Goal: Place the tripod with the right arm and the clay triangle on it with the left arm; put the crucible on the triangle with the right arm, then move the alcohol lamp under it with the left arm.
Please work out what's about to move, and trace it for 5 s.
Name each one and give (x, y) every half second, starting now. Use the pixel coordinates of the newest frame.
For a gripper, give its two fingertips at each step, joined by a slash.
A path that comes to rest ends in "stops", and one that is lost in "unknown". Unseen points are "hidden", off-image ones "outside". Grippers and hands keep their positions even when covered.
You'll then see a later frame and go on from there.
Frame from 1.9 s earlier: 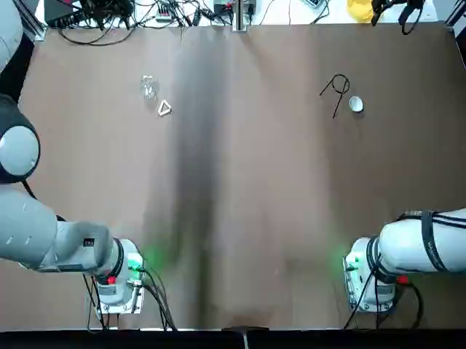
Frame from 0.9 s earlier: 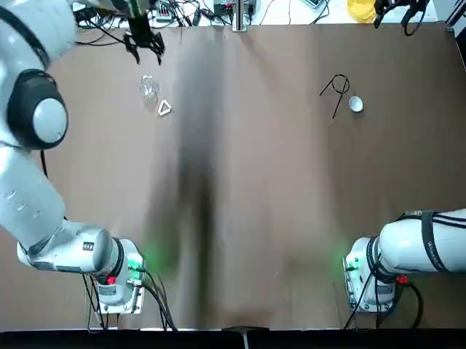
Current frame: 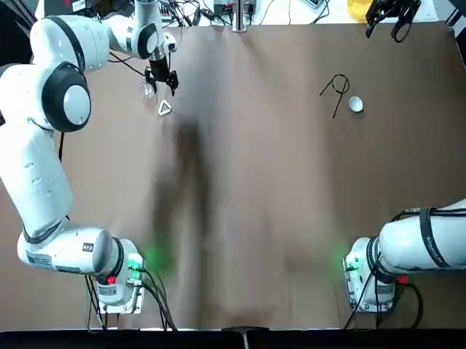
black metal tripod: (336, 93) (336, 93) (336, 93) (336, 93) (336, 93) (336, 93) (336, 95) (315, 87) (290, 91) (264, 95) (239, 100)
white clay triangle: (165, 108) (165, 108) (165, 108) (165, 108) (163, 108) (162, 104) (157, 90) (161, 76) (164, 68) (167, 61) (170, 55)
left gripper: (156, 92)/(173, 95) (154, 100)/(166, 101) (155, 104)/(165, 105) (156, 108)/(163, 109) (157, 110)/(161, 110) (157, 106)/(160, 106) (154, 91)/(157, 91) (156, 76)/(159, 75) (159, 69)/(162, 67) (162, 62)/(165, 60) (165, 55)/(167, 53)
right gripper: (368, 38)/(393, 37) (361, 58)/(378, 56) (349, 70)/(362, 67) (344, 78)/(356, 77) (344, 82)/(352, 82) (346, 86)/(349, 86) (345, 87)/(348, 88) (324, 80)/(327, 81) (298, 85)/(300, 85) (271, 90)/(274, 91) (244, 96)/(247, 97)

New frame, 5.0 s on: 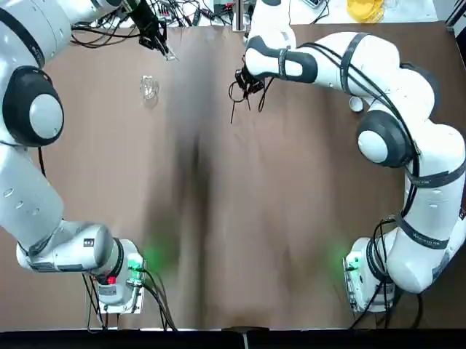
white clay triangle: (170, 55) (184, 59) (196, 71) (203, 69) (217, 72) (229, 77) (235, 84) (236, 92) (236, 97) (235, 100) (234, 101)
left gripper: (165, 55)/(167, 53) (178, 59)/(181, 57) (191, 70)/(193, 67) (198, 69)/(201, 66) (213, 72)/(216, 70) (224, 78)/(227, 76) (231, 86)/(234, 84) (232, 93)/(235, 91) (230, 97)/(233, 95) (227, 102)/(234, 97) (217, 93)/(230, 83)
right gripper: (244, 96)/(247, 97) (242, 102)/(245, 103) (242, 104)/(245, 105) (236, 100)/(249, 105) (237, 82)/(253, 90) (259, 65)/(275, 72) (285, 60)/(302, 66) (311, 68)/(327, 72) (334, 80)/(349, 81) (351, 87)/(365, 87) (361, 91)/(374, 91)

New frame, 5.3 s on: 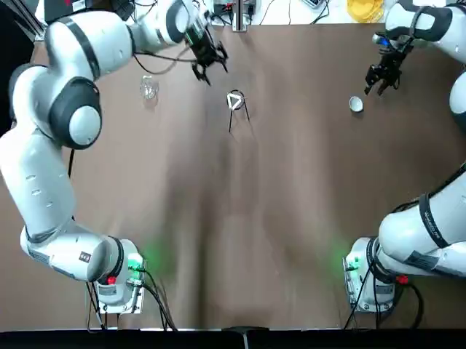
white ceramic crucible: (356, 104) (356, 104) (356, 104) (355, 102) (348, 95) (341, 88) (330, 82) (308, 79) (272, 76) (247, 81) (234, 90)
left gripper: (210, 85)/(227, 72) (172, 61)/(192, 52) (142, 53)/(162, 51) (122, 50)/(141, 52) (119, 56)/(131, 56) (115, 61)/(122, 60) (114, 66)/(115, 61) (119, 73)/(115, 57) (127, 85)/(124, 67) (136, 92)/(134, 72) (146, 95)/(144, 76)
right gripper: (366, 94)/(379, 95) (367, 103)/(377, 104) (362, 104)/(369, 105) (358, 103)/(362, 105) (352, 95)/(355, 96) (345, 87)/(349, 88) (335, 81)/(338, 82) (314, 80)/(317, 81) (277, 78)/(279, 80) (252, 84)/(254, 86) (240, 93)/(242, 95)

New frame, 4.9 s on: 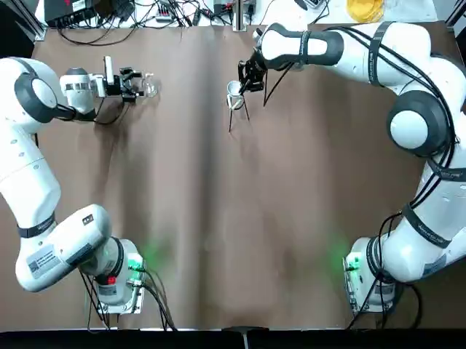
clear glass alcohol lamp: (150, 87) (151, 86) (158, 84) (178, 90) (198, 96) (214, 102) (219, 108) (222, 111) stops
left gripper: (143, 94)/(141, 75) (154, 99)/(152, 80) (164, 95)/(162, 80) (183, 101)/(181, 86) (202, 107)/(201, 92) (218, 114)/(218, 98) (224, 120)/(224, 103) (225, 123)/(226, 104) (221, 121)/(222, 100) (214, 117)/(215, 96) (213, 115)/(214, 95)
right gripper: (240, 92)/(242, 94) (240, 95)/(242, 97) (239, 98)/(242, 100) (244, 86)/(250, 91) (250, 73)/(259, 81) (262, 59)/(275, 69) (304, 41)/(318, 48) (338, 30)/(354, 35) (363, 24)/(380, 27) (378, 21)/(397, 23) (376, 21)/(400, 23)

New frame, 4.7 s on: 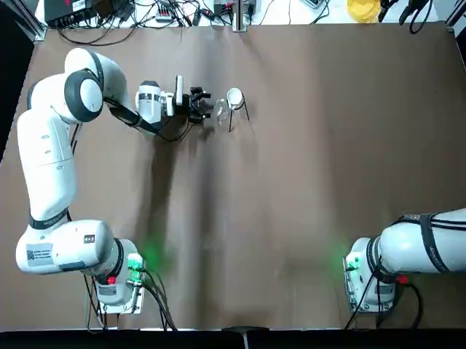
clear glass alcohol lamp: (222, 111) (223, 111) (225, 112) (227, 112) (234, 114) (238, 115) stops
left gripper: (210, 116)/(211, 95) (215, 114)/(216, 95) (219, 117)/(220, 98) (222, 120)/(224, 102) (228, 122)/(229, 104) (230, 122)/(232, 104) (219, 112)/(219, 93) (200, 94)/(200, 78) (180, 74)/(181, 63) (160, 53)/(162, 49) (130, 42)/(142, 40)
right gripper: (380, 22)/(401, 24) (372, 20)/(400, 22) stops

